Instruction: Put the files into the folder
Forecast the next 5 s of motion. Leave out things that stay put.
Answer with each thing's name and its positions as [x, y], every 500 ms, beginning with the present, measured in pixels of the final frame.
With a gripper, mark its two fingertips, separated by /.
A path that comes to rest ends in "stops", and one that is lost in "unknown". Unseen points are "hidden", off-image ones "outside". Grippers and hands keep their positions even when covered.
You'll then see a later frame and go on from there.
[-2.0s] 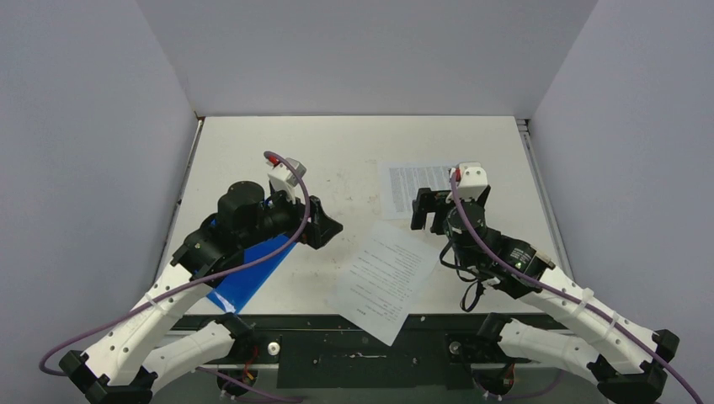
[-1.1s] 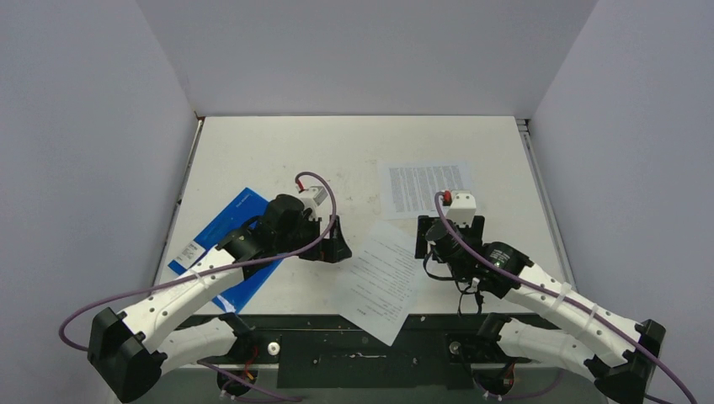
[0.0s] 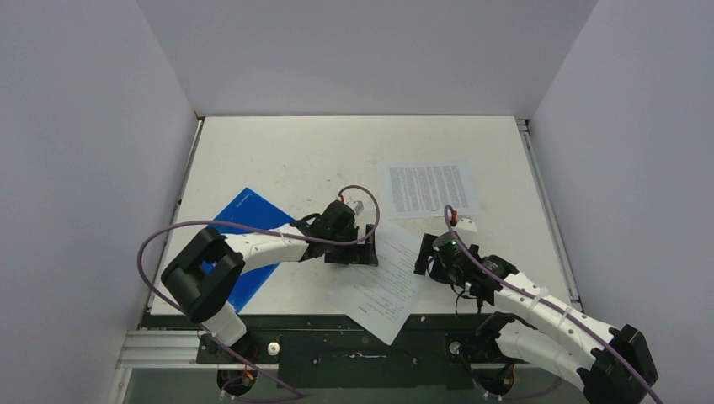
paper sheet with sparse text: [385, 281] [392, 278] [396, 277] [396, 277] [396, 277] [398, 277] [407, 264] [424, 246] [442, 222] [447, 215] [447, 215]
paper sheet with dense text: [430, 189] [430, 189] [430, 189] [430, 189] [430, 189] [430, 189] [434, 184] [433, 183] [445, 171] [450, 163] [450, 163]
robot's left gripper: [349, 261]/[377, 263] [373, 245]/[400, 247] [390, 234]/[417, 236] [360, 199]/[391, 204] [300, 207]/[334, 212] [277, 213]/[312, 223] [273, 221]/[309, 231] [273, 222]/[308, 232] [273, 223]/[308, 233] [274, 224]/[309, 232] [246, 227]/[283, 220]
robot's right gripper: [417, 264]/[448, 271] [431, 256]/[461, 270] [431, 261]/[461, 276] [409, 274]/[440, 277] [385, 282]/[417, 275] [380, 282]/[411, 274] [384, 264]/[415, 262] [409, 242]/[440, 246] [421, 222]/[451, 228] [424, 213]/[453, 220] [378, 200]/[410, 200]

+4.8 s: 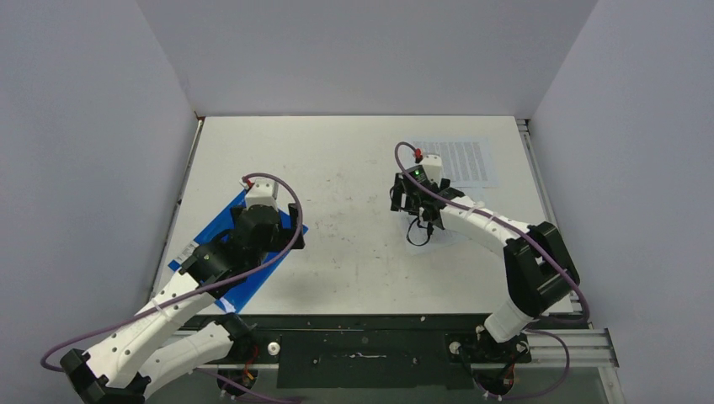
blue folder: [239, 249] [239, 249] [239, 249] [239, 249] [239, 249] [240, 249] [253, 246] [275, 247] [297, 247] stops
robot's left gripper: [263, 227]/[300, 227] [208, 234]/[239, 212] [185, 267]/[200, 234] [177, 280]/[183, 246] [167, 280]/[171, 248] [172, 279]/[178, 250] [186, 265]/[196, 239] [212, 263]/[227, 237] [239, 259]/[258, 234] [236, 242]/[259, 218] [230, 236]/[252, 212]
robot's right gripper: [399, 203]/[430, 206] [339, 210]/[370, 204] [328, 238]/[358, 227] [341, 250]/[370, 238] [347, 252]/[377, 240] [349, 253]/[378, 242] [348, 254]/[378, 243] [353, 257]/[383, 248] [358, 265]/[387, 259] [361, 269]/[391, 265] [355, 275]/[384, 270]

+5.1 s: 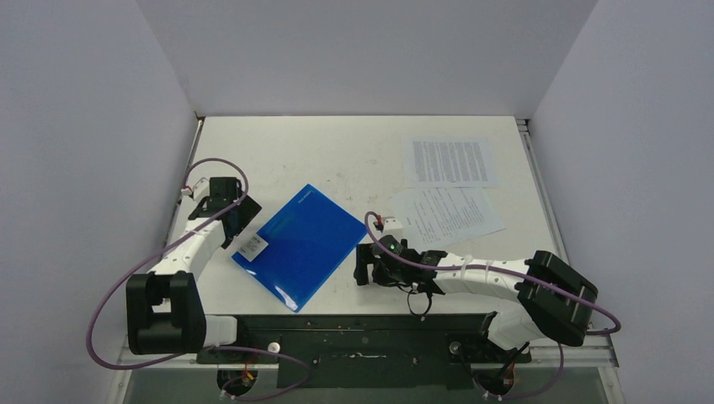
blue folder: [301, 247] [301, 247] [314, 242] [328, 238] [339, 239] [348, 245] [358, 252] stops
robot's left gripper: [230, 237]/[252, 212] [241, 242]/[260, 218] [259, 243]/[281, 222] [282, 251]/[305, 234] [294, 250]/[319, 236] [307, 260]/[333, 250] [316, 272]/[343, 264] [303, 275]/[329, 266] [308, 280]/[321, 272] [311, 281]/[317, 277] [312, 280]/[314, 278]
robot's right gripper: [355, 274]/[384, 270] [351, 278]/[379, 272] [354, 271]/[382, 267] [359, 267]/[386, 264] [356, 268]/[381, 265] [367, 277]/[393, 275] [383, 285]/[410, 284] [385, 273]/[414, 272] [385, 273]/[415, 271] [383, 271]/[413, 270] [379, 270]/[409, 269]

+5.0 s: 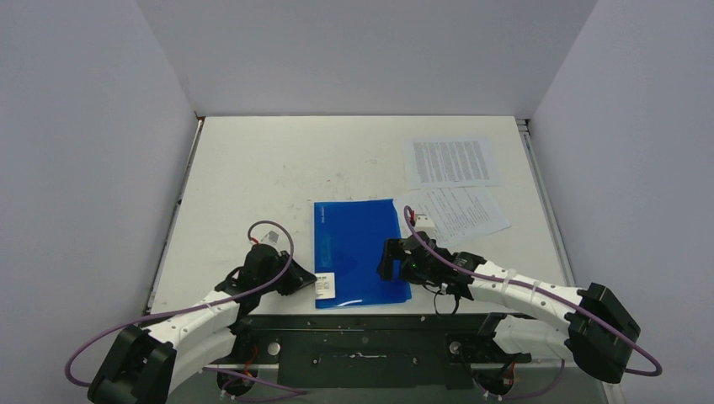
blue folder: [359, 253] [359, 252] [357, 253] [355, 254] [355, 254] [355, 253] [355, 251] [355, 246] [352, 246] [345, 253] [344, 254]
robot's left gripper: [311, 280]/[314, 278] [309, 279]/[310, 278] [309, 279]/[310, 278] [310, 278]/[310, 278] [308, 277]/[309, 277] [307, 278]/[308, 277] [307, 279]/[308, 278] [299, 279]/[306, 275] [300, 232]/[321, 223] [313, 201]/[336, 193] [309, 210]/[332, 204]
robot's right gripper: [378, 269]/[408, 269] [376, 274]/[404, 275] [372, 271]/[399, 273] [381, 277]/[396, 279] [391, 280]/[395, 281] [390, 269]/[392, 269] [387, 272]/[389, 272] [383, 263]/[385, 263] [375, 255]/[377, 255] [356, 258]/[359, 256] [335, 265]/[338, 262]

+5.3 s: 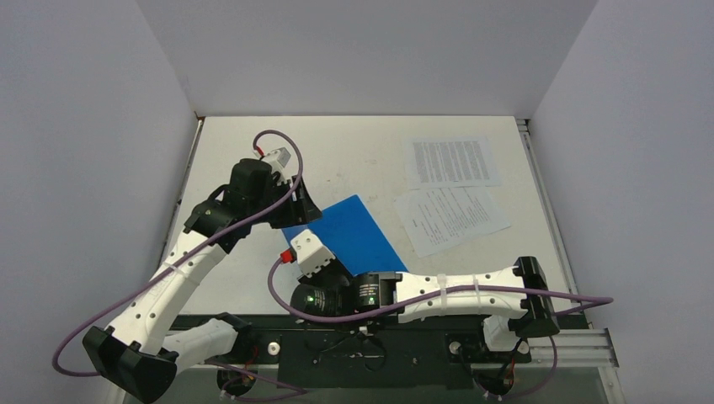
blue folder: [344, 254] [348, 252] [353, 249] [352, 246] [350, 244] [355, 247] [359, 251] [357, 254] [351, 257] stops
robot's left gripper: [303, 217]/[320, 214] [301, 228]/[302, 228] [297, 224]/[299, 224] [296, 205]/[297, 204] [285, 212]/[286, 211] [282, 225]/[283, 225] [280, 235]/[281, 234] [274, 241]/[280, 237] [243, 224]/[267, 211] [268, 249]/[292, 238] [277, 255]/[301, 243]
robot's right gripper: [326, 266]/[329, 263] [314, 271]/[317, 269] [313, 279]/[346, 254] [356, 265]/[395, 246] [360, 253]/[394, 242] [351, 255]/[382, 246] [346, 260]/[377, 251] [343, 260]/[373, 251] [336, 257]/[366, 250] [334, 253]/[364, 247] [335, 240]/[366, 235]

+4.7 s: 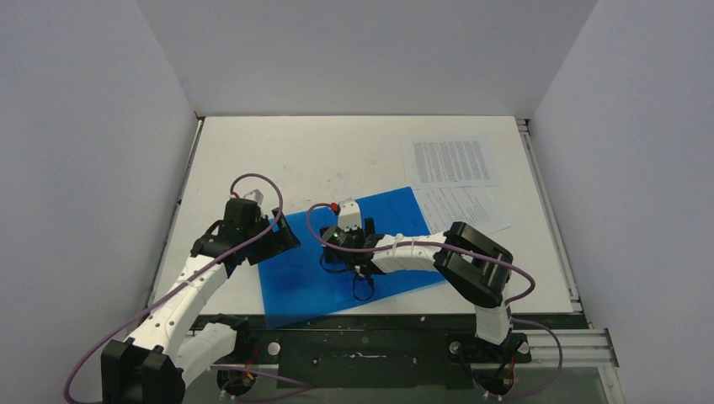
robot's left gripper: [274, 253]/[298, 243] [280, 256]/[304, 245] [284, 258]/[308, 249] [293, 266]/[318, 260] [292, 268]/[319, 263] [285, 270]/[314, 264] [282, 284]/[314, 281] stops
robot's right gripper: [334, 249]/[364, 242] [335, 237]/[366, 232] [344, 242]/[376, 236] [349, 250]/[377, 242] [356, 255]/[369, 251] stops

